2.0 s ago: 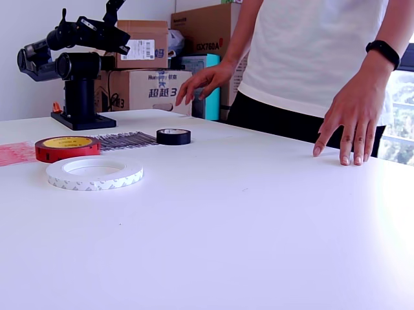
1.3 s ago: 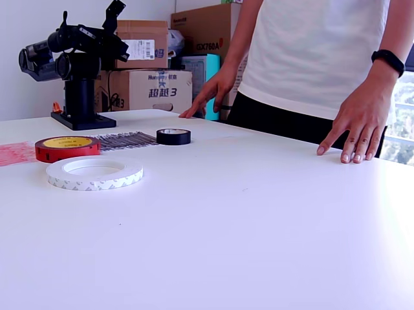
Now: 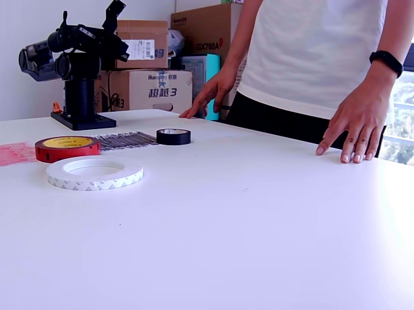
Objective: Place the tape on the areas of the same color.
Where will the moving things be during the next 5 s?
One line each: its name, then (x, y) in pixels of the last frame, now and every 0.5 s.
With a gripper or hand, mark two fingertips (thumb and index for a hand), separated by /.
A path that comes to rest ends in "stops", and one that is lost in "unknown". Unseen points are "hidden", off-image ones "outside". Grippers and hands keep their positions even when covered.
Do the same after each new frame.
black robot gripper: (124, 61)/(127, 59) (124, 61)/(127, 59) (127, 39)/(129, 38) outside (177, 9)/(182, 8) (177, 66)/(184, 65) (168, 93)/(177, 91) (157, 108)/(167, 107) (149, 122)/(161, 121) (151, 130)/(167, 129) (150, 135)/(166, 134)
hand on the left: (215, 112)/(188, 118) (239, 112)/(237, 118) (265, 108)/(263, 112) (292, 119)/(291, 123) (315, 119)/(316, 125) (333, 112)/(333, 118) (325, 117)/(326, 122) (311, 125)/(314, 131) (300, 132)/(304, 138) (302, 132)/(305, 138) (305, 134)/(308, 140)
hand on the right: (325, 136)/(318, 154) (329, 134)/(318, 154) (336, 116)/(335, 132) (407, 105)/(413, 110) outside outside outside outside outside outside outside

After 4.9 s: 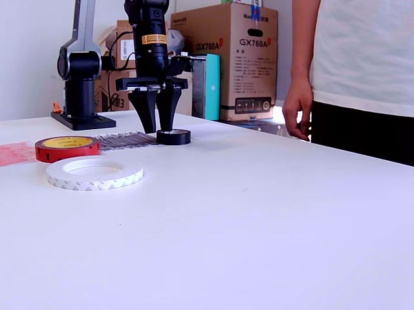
black tape roll: (173, 137) (169, 137) (165, 134) (139, 118) (131, 117) (127, 126) (118, 134) (118, 136) (120, 136) (122, 135) (125, 131)
black robot gripper: (151, 133)/(167, 132) (149, 143)/(163, 141) (149, 141)/(158, 139) (124, 123)/(132, 122) (114, 121)/(123, 121) (109, 131)/(119, 130) (102, 140)/(111, 139) (102, 142)/(111, 141) (105, 139)/(120, 137) (105, 121)/(124, 120) (91, 87)/(116, 86)
hand on the left: (305, 134)/(308, 140) (305, 134)/(308, 141) (301, 132)/(304, 138) (188, 105)/(184, 126) (138, 105)/(135, 127) (198, 121)/(199, 134) (303, 134)/(306, 140) (307, 132)/(310, 138) (304, 130)/(306, 136) (256, 122)/(257, 127) (160, 127)/(154, 124)

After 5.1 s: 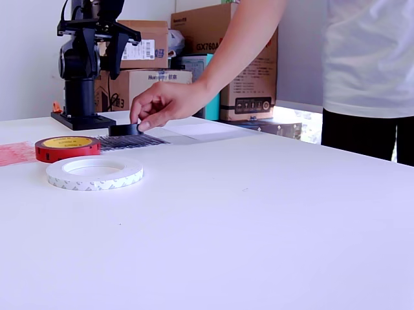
black tape roll: (125, 130) (160, 155) stops
red tape roll: (68, 149) (68, 149) (68, 149) (64, 146) (59, 143) (35, 123) (5, 128) (1, 144) (1, 148) stops
black robot gripper: (89, 81)/(115, 79) (86, 110)/(115, 107) (81, 147)/(106, 149) (81, 144)/(101, 145) (81, 141)/(95, 141) (57, 121)/(69, 122) (25, 127)/(36, 128) (19, 142)/(31, 144) (19, 143)/(34, 144) (24, 129)/(51, 131) (66, 96)/(95, 97)
hand on the left: (140, 129)/(133, 123) (330, 124)/(331, 132) (312, 117)/(312, 123) (317, 118)/(316, 125) (321, 119)/(320, 126) (319, 119)/(318, 125) (317, 119)/(316, 126) (317, 119)/(316, 127) stops

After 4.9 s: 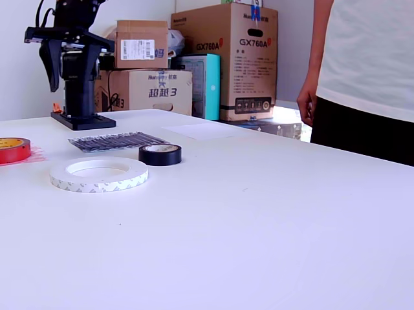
black tape roll: (160, 155) (160, 155) (160, 155) (160, 155) (159, 155) (157, 156) (156, 156) (156, 149) (157, 139) (137, 126) (126, 134)
white tape roll: (99, 174) (99, 174) (99, 174) (99, 174) (96, 175) (93, 175) (90, 176) stops
black robot gripper: (54, 92)/(83, 94) (115, 113)/(143, 111) (134, 123)/(164, 120) (127, 134)/(158, 132) (127, 141)/(153, 140) (129, 148)/(150, 146) (131, 154)/(147, 153) (133, 148)/(146, 147) (134, 139)/(145, 138) (119, 126)/(128, 125) (110, 137)/(119, 136)
hand on the left: (314, 120)/(313, 127) (314, 120)/(313, 127) (314, 120)/(313, 127) (314, 120)/(313, 127) (315, 119)/(315, 126) (316, 117)/(317, 124) (317, 115)/(319, 122) (320, 119)/(323, 125) (325, 124)/(327, 130) stops

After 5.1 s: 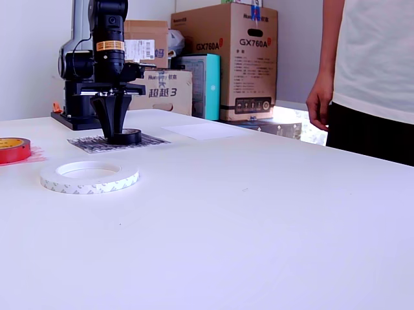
white tape roll: (89, 176) (89, 176) (89, 176) (89, 176) (88, 176) (83, 175) (141, 180) (146, 185) (135, 189) (123, 193) (120, 192)
black robot gripper: (109, 139)/(117, 139) (106, 125)/(121, 124) (103, 111)/(125, 110) (112, 91)/(144, 90) (123, 116)/(160, 113) (100, 128)/(139, 126) (97, 135)/(136, 132) (127, 136)/(166, 132) (163, 135)/(201, 131) (200, 134)/(237, 129) (137, 149)/(178, 146)
hand on the left: (324, 124)/(327, 131) (322, 123)/(326, 131) (321, 123)/(324, 130) (316, 114)/(318, 122) (209, 167)/(165, 164) (191, 193)/(135, 184) (237, 193)/(172, 179) outside outside outside (354, 121)/(358, 129)

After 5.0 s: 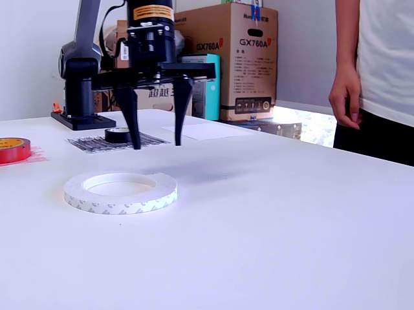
white tape roll: (120, 192) (120, 192) (120, 192) (120, 192) (120, 192) (119, 191) (117, 190) (118, 188) (168, 140) (224, 88) (233, 92)
black robot gripper: (137, 149)/(178, 146) (102, 149)/(143, 147) (138, 144)/(176, 142) (135, 157)/(175, 154) (137, 171)/(178, 167) (141, 179)/(178, 176) (144, 185)/(173, 181) (147, 185)/(171, 182) (193, 139)/(212, 137) (237, 90)/(248, 89) (239, 93)/(246, 91)
hand on the left: (354, 121)/(358, 129) (352, 121)/(356, 129) (359, 122)/(364, 130) (360, 121)/(365, 129) (363, 124)/(369, 132) (366, 126)/(371, 134) (366, 126)/(372, 135) (366, 126)/(372, 134) (366, 122)/(371, 130) (365, 117)/(369, 124) (347, 119)/(350, 125)

